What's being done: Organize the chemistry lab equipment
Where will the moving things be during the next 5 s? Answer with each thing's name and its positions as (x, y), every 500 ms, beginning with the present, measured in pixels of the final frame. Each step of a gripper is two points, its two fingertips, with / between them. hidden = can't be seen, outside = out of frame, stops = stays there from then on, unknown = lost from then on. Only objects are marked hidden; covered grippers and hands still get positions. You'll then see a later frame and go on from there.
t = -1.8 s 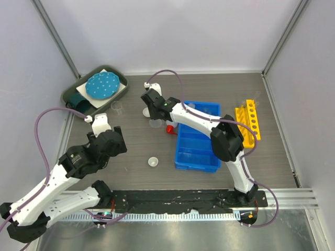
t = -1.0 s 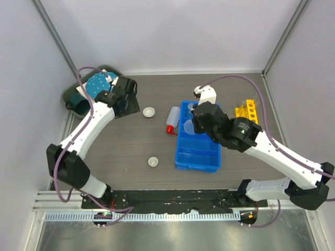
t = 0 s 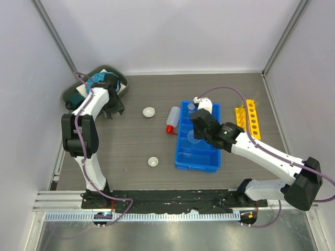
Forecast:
clear plastic funnel: (194, 136) (192, 138) (189, 142) (187, 143) stops
small glass beaker: (117, 108) (118, 108) (119, 108) (118, 108) (118, 108) (118, 108) (118, 108) (139, 98) (173, 112) (194, 133) (205, 143)
robot's left gripper: (112, 118)/(120, 114) (109, 117)/(115, 113) (108, 113)/(114, 109) (109, 111)/(114, 107) (109, 110)/(115, 106) (112, 110)/(114, 109) (113, 108)/(113, 107) (132, 96)/(132, 96) (168, 110)/(168, 110) (191, 131)/(191, 131) (200, 141)/(200, 141)
robot's right gripper: (196, 129)/(197, 129) (194, 130)/(195, 130) (190, 135)/(191, 135) (186, 137)/(187, 137) (180, 139)/(190, 137) (179, 137)/(190, 135) (183, 137)/(195, 135) (197, 140)/(210, 139) (214, 140)/(230, 141) (221, 136)/(237, 139) (228, 137)/(244, 140)

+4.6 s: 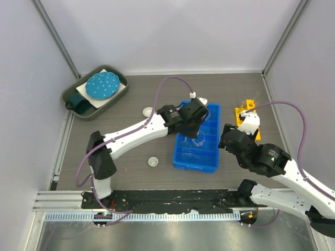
small glass beaker: (198, 138) (206, 144) (208, 144) stops
robot's left gripper: (194, 135)/(194, 135) (202, 140)/(203, 140) (204, 141)/(204, 141) (201, 142)/(204, 143) (199, 144)/(203, 146) (172, 118)/(185, 121) (131, 136)/(146, 134) (127, 150)/(141, 146) (132, 157)/(141, 153) (137, 157)/(145, 153) (139, 161)/(147, 157)
robot's right gripper: (222, 137)/(238, 139) (229, 137)/(245, 140) (228, 138)/(243, 141) (225, 138)/(241, 141) (223, 138)/(239, 141) (204, 129)/(220, 129) (161, 118)/(175, 116) (147, 116)/(160, 115) (148, 109)/(160, 110) (148, 113)/(158, 114) (148, 114)/(154, 114)

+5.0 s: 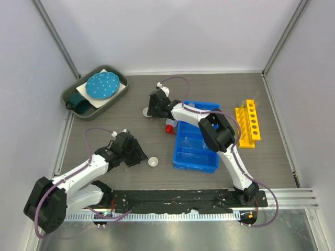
white evaporating dish: (149, 112) (148, 112) (147, 112) (147, 112) (147, 112) (151, 113) (173, 109) (195, 119) (208, 127) (206, 128) (205, 128)
small white crucible: (153, 162) (153, 162) (153, 162) (153, 162) (154, 162) (162, 153) (172, 136) (184, 128) (187, 126) (187, 124) (189, 123)
robot's left gripper: (139, 161)/(147, 157) (142, 159)/(148, 156) (143, 159)/(149, 156) (145, 165)/(151, 162) (151, 164)/(152, 163) (159, 154)/(159, 154) (168, 138)/(168, 138) (183, 128)/(184, 128) (183, 127)/(184, 127) (184, 124)/(184, 124) (185, 123)/(186, 124)
robot's right gripper: (148, 114)/(154, 114) (149, 113)/(154, 114) (151, 113)/(151, 113) (151, 113)/(151, 113) (151, 113)/(151, 113) (157, 114)/(157, 114) (177, 107)/(178, 107) (203, 116)/(203, 116) (217, 128)/(217, 128) (213, 128)/(213, 128) (212, 128)/(212, 128)

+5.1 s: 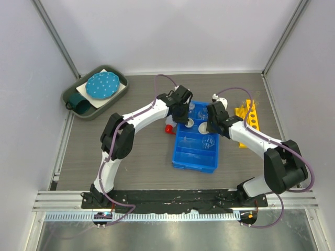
wash bottle with red cap: (172, 120) (171, 119) (171, 119) (171, 119) (171, 119) (171, 119) (171, 119) (171, 119) (170, 119) (168, 118) (164, 116)
robot's left gripper: (186, 124)/(186, 124) (187, 127)/(188, 127) (186, 126)/(190, 126) (184, 124)/(189, 125) (179, 112)/(186, 113) (154, 99)/(169, 99) (154, 104)/(168, 108) (161, 111)/(174, 114) (164, 114)/(177, 118) (163, 118)/(175, 122) (160, 118)/(169, 122)
robot's right gripper: (210, 128)/(210, 128) (209, 130)/(209, 130) (206, 128)/(210, 128) (205, 126)/(213, 126) (205, 108)/(215, 109) (192, 110)/(203, 109) (194, 114)/(205, 113) (195, 118)/(207, 116) stops

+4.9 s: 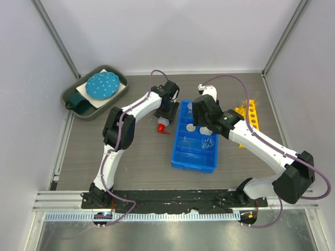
wash bottle with red cap: (165, 118) (153, 106) (167, 124) (181, 138) (185, 147) (189, 155) (193, 158) stops
robot's left gripper: (160, 119)/(170, 122) (149, 105)/(160, 110) (167, 121)/(175, 131) (181, 135)/(185, 146) (196, 143)/(197, 156) (192, 154)/(192, 167) (196, 153)/(195, 165) (196, 154)/(195, 166) (197, 152)/(195, 167) (198, 151)/(196, 168) (193, 127)/(198, 148)
robot's right gripper: (197, 119)/(209, 117) (196, 121)/(209, 119) (205, 123)/(218, 121) (227, 130)/(241, 130) (232, 134)/(246, 134) (232, 136)/(246, 136) (232, 137)/(246, 137) (232, 138)/(246, 138) (232, 138)/(247, 138) (232, 138)/(246, 138) (228, 131)/(242, 131)

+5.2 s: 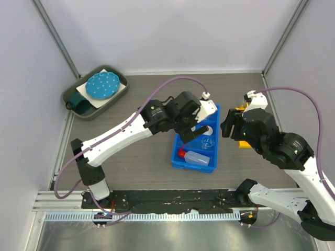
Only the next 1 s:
robot's left gripper: (180, 116)/(191, 135) (135, 116)/(155, 124) (113, 121)/(135, 120)
robot's right gripper: (222, 125)/(236, 125) (202, 113)/(219, 112) (199, 112)/(219, 112)

